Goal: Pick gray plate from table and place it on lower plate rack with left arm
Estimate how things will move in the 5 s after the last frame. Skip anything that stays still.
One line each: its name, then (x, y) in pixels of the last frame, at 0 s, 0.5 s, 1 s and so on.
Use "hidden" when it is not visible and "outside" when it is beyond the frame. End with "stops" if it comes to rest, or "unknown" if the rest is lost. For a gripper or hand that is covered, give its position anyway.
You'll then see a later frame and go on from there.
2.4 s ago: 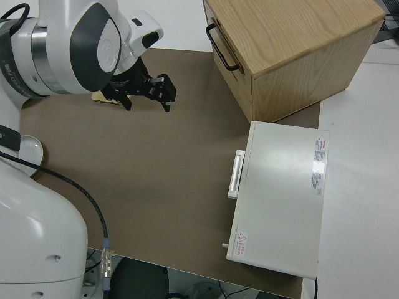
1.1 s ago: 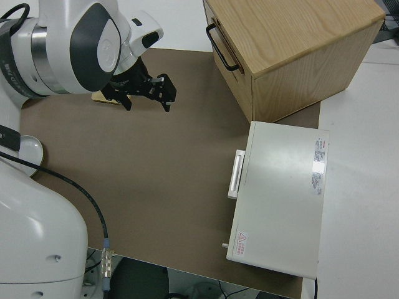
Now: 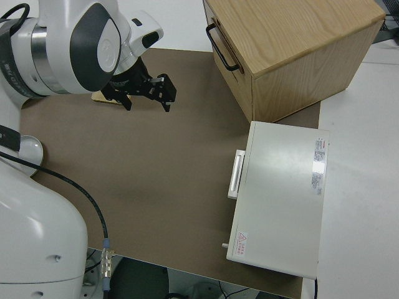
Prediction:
gray plate: (22, 158) (22, 158) (22, 158) (22, 158) (22, 158) (23, 158) (24, 155) (25, 153) (21, 149) (12, 143) hidden

